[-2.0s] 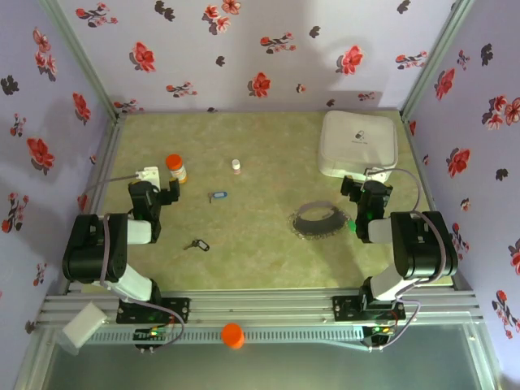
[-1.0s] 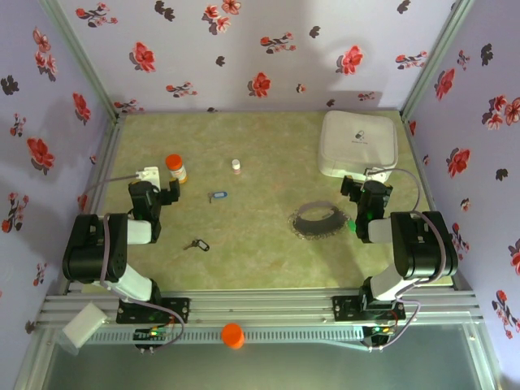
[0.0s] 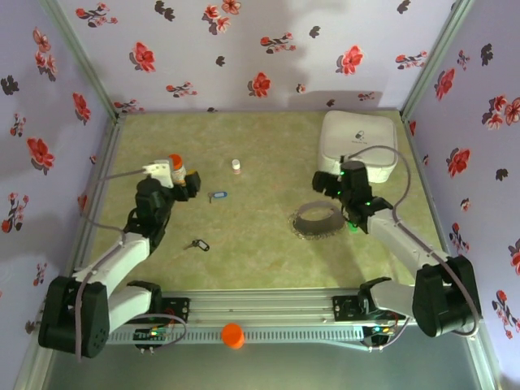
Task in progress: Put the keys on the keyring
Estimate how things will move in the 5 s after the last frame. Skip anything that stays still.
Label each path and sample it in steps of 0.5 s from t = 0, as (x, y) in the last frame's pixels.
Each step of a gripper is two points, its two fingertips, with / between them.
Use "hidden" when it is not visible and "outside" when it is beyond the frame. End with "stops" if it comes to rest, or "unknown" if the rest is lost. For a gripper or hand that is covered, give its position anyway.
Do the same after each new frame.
metal keyring plate with green tag: (319, 221) (319, 221) (319, 221) (317, 220) (307, 219) stops
robot's left gripper: (167, 172)/(193, 171) (218, 189)/(240, 190) (228, 192)/(248, 192) (224, 194)/(244, 192) (213, 198)/(234, 196) (182, 230)/(202, 222) (190, 241)/(201, 238) (196, 239)/(200, 238) (196, 237)/(201, 236) (203, 219)/(211, 217) (206, 219)/(215, 216)
robot's right gripper: (320, 176)/(344, 181) (301, 221)/(323, 224) (295, 212)/(317, 216) (279, 213)/(301, 216) (264, 207)/(284, 211) (275, 198)/(297, 201) (277, 201)/(299, 204) (278, 202)/(300, 205) (278, 207)/(297, 209) (289, 228)/(304, 229) (292, 233)/(298, 234)

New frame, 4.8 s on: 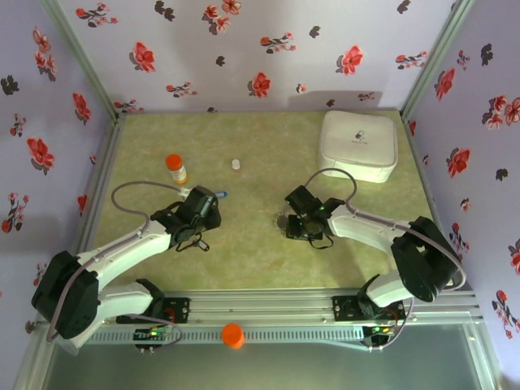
metal keyring plate with green tag: (303, 219) (303, 219) (299, 219) (299, 219) (299, 219) (299, 218) (297, 218) (285, 221) (290, 230) (298, 231) (300, 232)
robot's left gripper: (206, 217)/(215, 215) (207, 218)/(215, 215) (207, 217)/(216, 214) (209, 214)/(218, 211) (210, 213)/(218, 210) (210, 213)/(218, 211) (208, 212)/(217, 209) (206, 198)/(215, 196) (209, 199)/(218, 197) (208, 199)/(218, 197) (215, 199)/(224, 197)
robot's right gripper: (292, 233)/(299, 234) (291, 233)/(295, 234) (290, 229)/(296, 229) (315, 228)/(320, 230) (309, 227)/(315, 229) (312, 229)/(314, 230) (311, 228)/(311, 228) (292, 219)/(292, 219) (307, 233)/(308, 233) (315, 228)/(324, 227) (308, 249)/(317, 252)

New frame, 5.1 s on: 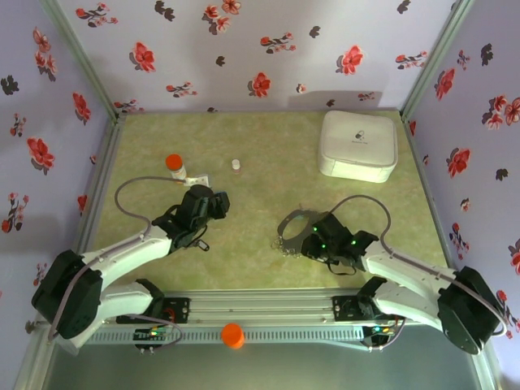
metal keyring plate with green tag: (300, 232) (300, 232) (299, 232) (300, 233) (301, 233) (300, 233) (299, 233) (298, 234) (294, 226) (279, 223) (267, 234)
robot's left gripper: (216, 198)/(225, 196) (216, 198)/(226, 196) (216, 198)/(226, 196) (216, 197)/(225, 195) (216, 197)/(225, 195) (216, 197)/(225, 195) (215, 196)/(224, 194) (214, 196)/(224, 194) (211, 193)/(221, 192) (218, 178)/(229, 183) (248, 204)/(252, 211)
robot's right gripper: (306, 249)/(314, 251) (305, 249)/(308, 250) (306, 249)/(307, 250) (310, 248)/(310, 248) (308, 251)/(312, 251) (306, 251)/(311, 251) (305, 250)/(309, 251) (305, 250)/(305, 250) (301, 227)/(302, 227) (276, 210)/(277, 210) (269, 227)/(269, 227)

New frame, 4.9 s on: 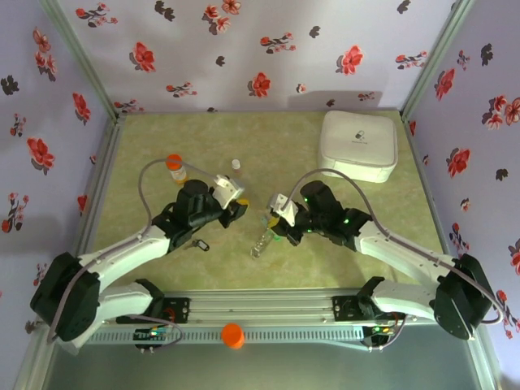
metal keyring plate with green tag: (268, 232) (264, 240) (262, 246) (261, 246) (260, 246) (258, 247) (257, 247) (259, 241) (262, 224) (262, 218) (263, 225)
robot's left gripper: (244, 195)/(249, 201) (259, 225)/(260, 232) (264, 233)/(264, 241) (265, 236)/(265, 242) (263, 238)/(263, 242) (262, 237)/(262, 241) (263, 239)/(263, 243) (264, 236)/(264, 237) (255, 208)/(255, 209) (255, 209)/(256, 209) (260, 218)/(261, 218)
robot's right gripper: (270, 225)/(270, 225) (265, 233)/(265, 233) (266, 236)/(266, 236) (265, 237)/(265, 237) (264, 238)/(264, 238) (264, 238)/(264, 238) (264, 240)/(264, 240) (269, 241)/(273, 226) (279, 230)/(288, 217) (275, 229)/(284, 218) (270, 224)/(281, 213)

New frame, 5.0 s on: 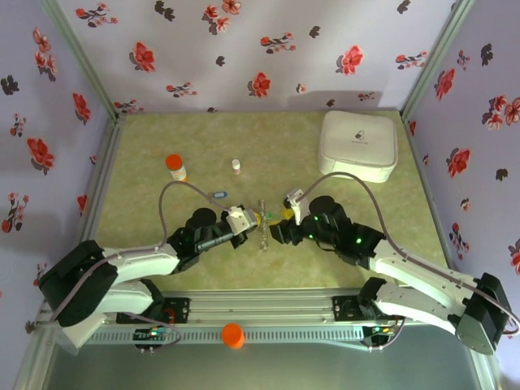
metal keyring plate with green tag: (263, 225) (268, 229) (270, 233) (269, 236) (267, 238) (266, 239) (264, 240) (264, 236) (262, 231) (258, 223) (255, 224)
robot's left gripper: (261, 218)/(261, 218) (266, 226)/(266, 226) (269, 230)/(269, 231) (268, 235)/(268, 235) (269, 236)/(269, 236) (268, 237)/(268, 238) (269, 235)/(270, 240) (265, 236)/(265, 236) (260, 224)/(260, 224) (258, 219)/(258, 220) (254, 219)/(254, 219)
robot's right gripper: (270, 223)/(282, 213) (280, 216)/(291, 209) (281, 235)/(283, 227) (276, 236)/(278, 230) (275, 238)/(276, 233) (273, 236)/(273, 236) (271, 237)/(271, 237) (274, 241)/(277, 228) (289, 216)/(302, 206) stops

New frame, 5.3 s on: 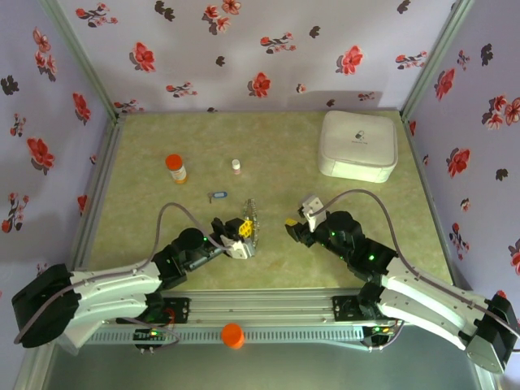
metal keyring plate with green tag: (253, 225) (252, 228) (240, 219) (219, 204) (227, 204) (234, 207) (245, 213) (254, 226) (258, 234) stops
robot's left gripper: (252, 222)/(253, 223) (251, 223)/(251, 223) (232, 198)/(233, 198) (210, 192)/(211, 193) (221, 191)/(221, 192) (230, 194)/(230, 194) (239, 198)/(240, 199) (255, 219)/(255, 219) (257, 225)/(257, 226) stops
robot's right gripper: (288, 218)/(300, 207) (286, 218)/(298, 207) (282, 222)/(293, 210) (261, 230)/(270, 218) (255, 234)/(262, 222) (257, 234)/(262, 221) (270, 229)/(278, 216) (276, 216)/(286, 207) (267, 220)/(274, 219) (263, 225)/(267, 226) (262, 229)/(264, 230)

